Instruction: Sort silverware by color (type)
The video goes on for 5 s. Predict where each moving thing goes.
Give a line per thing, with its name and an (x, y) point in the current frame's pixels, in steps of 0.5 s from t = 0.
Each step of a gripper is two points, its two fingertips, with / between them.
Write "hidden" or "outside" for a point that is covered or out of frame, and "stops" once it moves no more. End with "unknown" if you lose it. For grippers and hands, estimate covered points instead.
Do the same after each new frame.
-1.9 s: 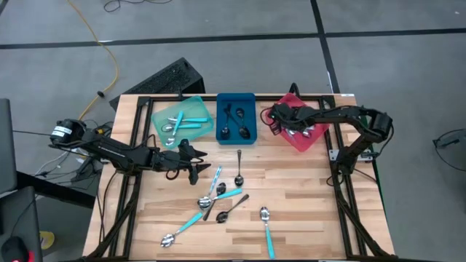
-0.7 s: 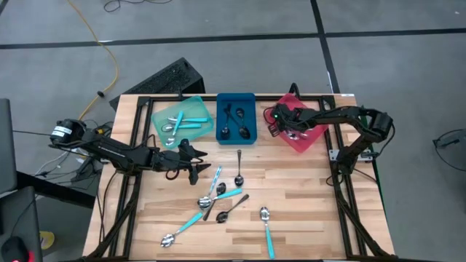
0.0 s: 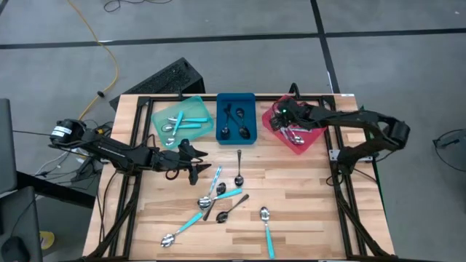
robot's left gripper: (208, 155)/(211, 164) (211, 155)/(213, 165) (195, 143)/(196, 153) (185, 140)/(187, 150) (186, 143)/(187, 154) (189, 150)/(189, 161) (189, 150)/(187, 161) (189, 150)/(187, 161) (189, 150)/(187, 161) (189, 148)/(189, 158) (189, 146)/(189, 156)
robot's right gripper: (277, 118)/(284, 114) (273, 109)/(279, 105) (279, 112)/(284, 106) (279, 129)/(283, 121) (275, 146)/(276, 136) (262, 167)/(262, 158) (274, 160)/(272, 149) (290, 149)/(291, 138) (280, 155)/(281, 147) (274, 175)/(275, 171) (275, 187)/(278, 183)

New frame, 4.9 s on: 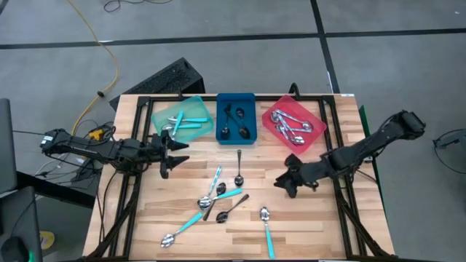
teal-handled spoon: (268, 232) (268, 232) (268, 232) (268, 232) (268, 233) (268, 234) (265, 228) (261, 217) (256, 207) (236, 182) (219, 158)
robot's right gripper: (273, 185)/(275, 181) (274, 201)/(279, 197) (268, 218)/(273, 214) (266, 226)/(272, 223) (267, 230)/(273, 227) (266, 230)/(272, 226) (266, 230)/(272, 227) (271, 224)/(272, 223) (252, 201)/(252, 201) (232, 176)/(232, 176) (213, 159)/(213, 158)

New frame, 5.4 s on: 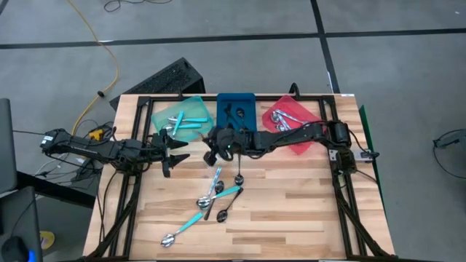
teal-handled spoon: (212, 144) (203, 125) (199, 113) (195, 103) (191, 105) (189, 116) (188, 121) (189, 120) (189, 120) (189, 121) (188, 126)
robot's right gripper: (204, 141)/(204, 141) (197, 125)/(197, 125) (196, 113)/(196, 113) (193, 98)/(193, 97) (182, 105)/(182, 104) (182, 111)/(182, 111) (182, 114)/(182, 114) (184, 118)/(184, 118) stops

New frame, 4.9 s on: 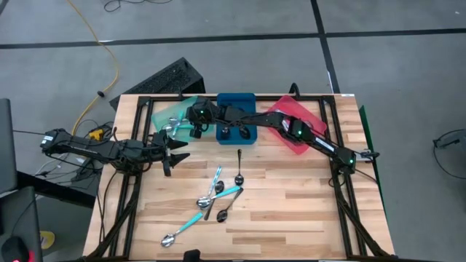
robot's right gripper: (186, 118)/(187, 116) (186, 119)/(187, 114) (184, 118)/(186, 112) (188, 113)/(189, 107) (198, 101)/(199, 94) (213, 84)/(215, 77) (249, 73)/(252, 65) (287, 76)/(290, 68) (304, 92)/(307, 85) (291, 113)/(293, 106) (278, 132)/(279, 126)

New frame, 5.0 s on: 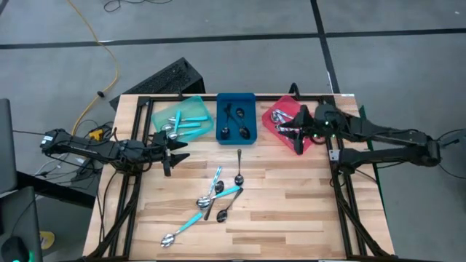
robot's left gripper: (188, 145)/(190, 154) (188, 147)/(190, 156) (189, 165)/(186, 175) (192, 176)/(190, 186) (192, 177)/(191, 187) (192, 174)/(192, 184) (192, 173)/(192, 183) (192, 173)/(192, 183) stops
robot's right gripper: (278, 132)/(279, 126) (267, 157)/(267, 150) (257, 177)/(256, 170) (251, 186)/(250, 179) (239, 192)/(239, 185) (220, 187)/(218, 180) (207, 187)/(204, 180) (208, 192)/(204, 186) stops

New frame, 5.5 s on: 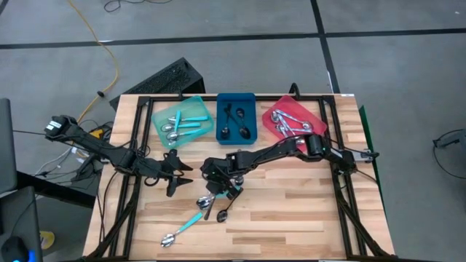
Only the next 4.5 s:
silver spoon: (212, 186) (211, 184) (211, 183) (211, 179) (213, 170) (214, 164) (212, 162) (210, 160) (209, 154) (214, 147)
robot's right gripper: (211, 193)/(206, 188) (212, 193)/(209, 189) (212, 191)/(212, 190) (211, 184)/(211, 182) (213, 169)/(212, 167) (213, 165)/(212, 164) (210, 163)/(210, 162) (208, 161)/(207, 160) (209, 156)/(208, 154) (211, 149)/(211, 147)

